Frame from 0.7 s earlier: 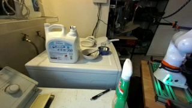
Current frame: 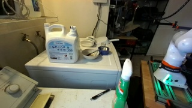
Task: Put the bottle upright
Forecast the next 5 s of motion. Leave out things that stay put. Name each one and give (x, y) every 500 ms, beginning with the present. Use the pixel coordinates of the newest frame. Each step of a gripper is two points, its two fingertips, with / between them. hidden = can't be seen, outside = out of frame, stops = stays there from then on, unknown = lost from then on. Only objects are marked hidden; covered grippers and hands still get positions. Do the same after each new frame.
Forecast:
gripper: (126, 18)/(123, 21) (115, 18)/(109, 19) (109, 20)/(101, 21) (107, 21)/(99, 21) (105, 29)/(97, 29) (103, 33)/(95, 34) (96, 34)/(90, 32) (98, 37)/(91, 35) (97, 38)/(91, 37) (96, 40)/(90, 38) (95, 41)/(90, 39)

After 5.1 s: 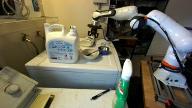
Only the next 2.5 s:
small white bottle with handle: (88, 41) (87, 39) (86, 37) (85, 34) (85, 31) (84, 30)
gripper: (95, 41)/(90, 40) (94, 40)/(90, 39) (93, 33)/(88, 32) (90, 28)/(85, 26) (90, 25)/(85, 24) (87, 22)/(82, 22)

